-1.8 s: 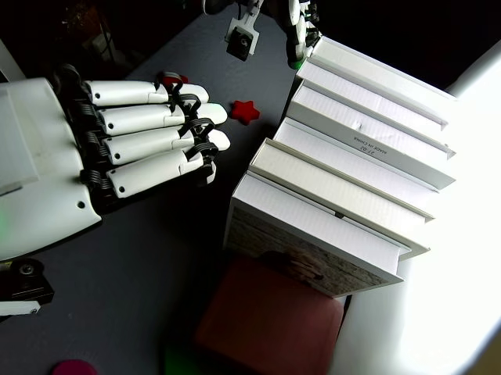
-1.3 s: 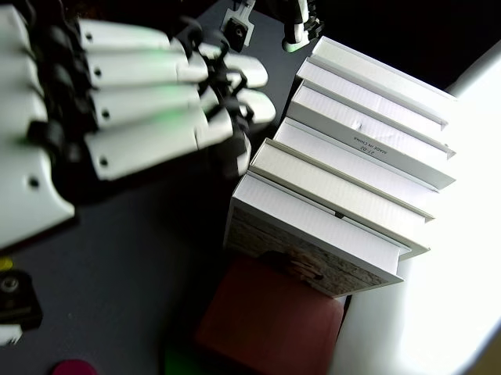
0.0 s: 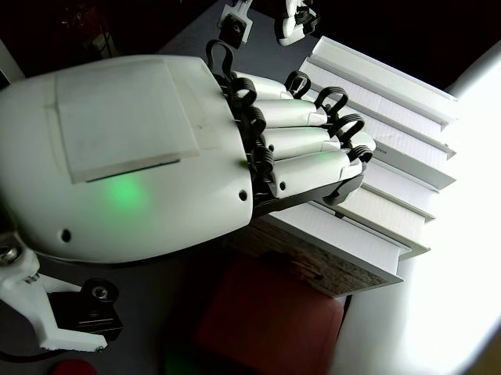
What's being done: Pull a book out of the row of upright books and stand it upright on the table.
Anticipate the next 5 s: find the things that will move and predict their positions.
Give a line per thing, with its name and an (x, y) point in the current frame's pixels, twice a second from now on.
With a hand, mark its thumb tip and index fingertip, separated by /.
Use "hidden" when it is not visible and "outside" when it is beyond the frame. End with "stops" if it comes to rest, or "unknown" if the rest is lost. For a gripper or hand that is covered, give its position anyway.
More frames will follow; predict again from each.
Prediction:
Fashion India book: (319, 203) (319, 203) (319, 203) (319, 203) (319, 203) (319, 203) (319, 203) (319, 203) (318, 201) (304, 185) (283, 162)
white book with column logo: (344, 175) (344, 175) (344, 175) (344, 175) (344, 175) (344, 175) (344, 175) (344, 175) (344, 175) (346, 170) (350, 162)
left robot hand: (254, 195)/(352, 195) (278, 191)/(387, 177) (282, 195)/(404, 174) (286, 199)/(420, 172) (299, 160)/(455, 120) (312, 152)/(462, 106) (304, 172)/(440, 133) (291, 183)/(414, 153) (269, 178)/(392, 151) (235, 157)/(356, 127) (197, 132)/(310, 97)
right robot hand: (279, 42)/(287, 34) (280, 41)/(286, 31) (281, 41)/(285, 32) (282, 41)/(283, 32) (281, 41)/(282, 31) (280, 41)/(282, 31) (279, 40)/(281, 30) (278, 40)/(279, 30) (278, 42)/(279, 33) (277, 46)/(279, 37) (274, 49)/(277, 41)

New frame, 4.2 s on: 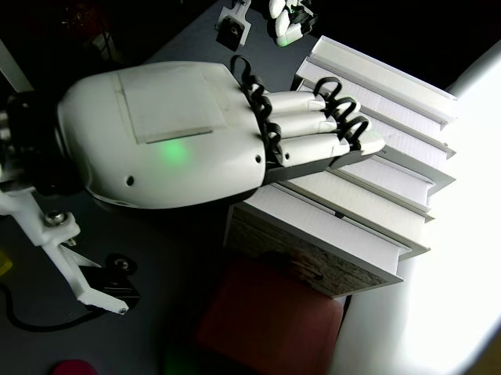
Fashion India book: (317, 199) (296, 176) (275, 153) (265, 147) (261, 147) (263, 149) (262, 152) (262, 152) (262, 152) (264, 149) (257, 160)
cream hardcover book: (312, 222) (312, 222) (312, 222) (312, 222) (312, 222) (312, 222) (312, 222) (312, 222) (312, 222) (312, 222) (307, 238)
book with brown photo cover: (304, 242) (304, 242) (304, 241) (305, 241) (305, 241) (305, 241) (305, 241) (305, 241) (305, 241) (305, 241) (297, 260)
white book with column logo: (344, 175) (348, 167) (351, 159) stops
left robot hand: (258, 172)/(384, 145) (220, 147)/(338, 115) (181, 122)/(291, 85) (159, 119)/(270, 80) (144, 123)/(257, 82) (138, 126)/(253, 87) (112, 104)/(229, 77) (114, 104)/(237, 64) (125, 129)/(270, 67) (118, 149)/(265, 72) (120, 155)/(247, 89)
right robot hand: (278, 44)/(279, 34) (276, 47)/(278, 39) (274, 50)/(277, 43) (275, 53)/(279, 44) (273, 55)/(280, 46) (270, 58)/(277, 51) (271, 62)/(274, 55) (269, 63)/(272, 55) (272, 62)/(271, 55) (271, 62)/(268, 56) (269, 62)/(262, 56)

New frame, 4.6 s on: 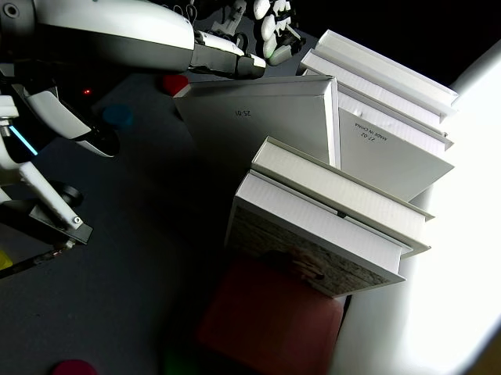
Fashion India book: (265, 148) (255, 164) (245, 179) (235, 195) (191, 172) (161, 158) (153, 194) (148, 205) stops
cream hardcover book: (312, 222) (306, 242) (301, 263) (296, 283) (294, 288) stops
book with brown photo cover: (305, 241) (295, 265) (285, 288) (276, 311) (272, 315) stops
white book with column logo: (350, 161) (350, 161) (351, 161) (352, 162) (346, 168) (344, 172) stops
left robot hand: (115, 153)/(262, 73) (121, 155)/(243, 93) (127, 157)/(223, 113) (133, 159)/(204, 133) (84, 136)/(152, 117) (51, 119)/(115, 105) (55, 89)/(99, 86) (57, 82)/(96, 82) (71, 108)/(141, 104) (85, 134)/(186, 127) outside
right robot hand: (270, 63)/(267, 56) (269, 62)/(261, 56) (267, 62)/(254, 56) (265, 62)/(248, 56) (265, 59)/(247, 54) (264, 59)/(246, 53) (262, 58)/(243, 52) (262, 57)/(244, 52) (272, 46)/(265, 37) (282, 35)/(285, 22) outside

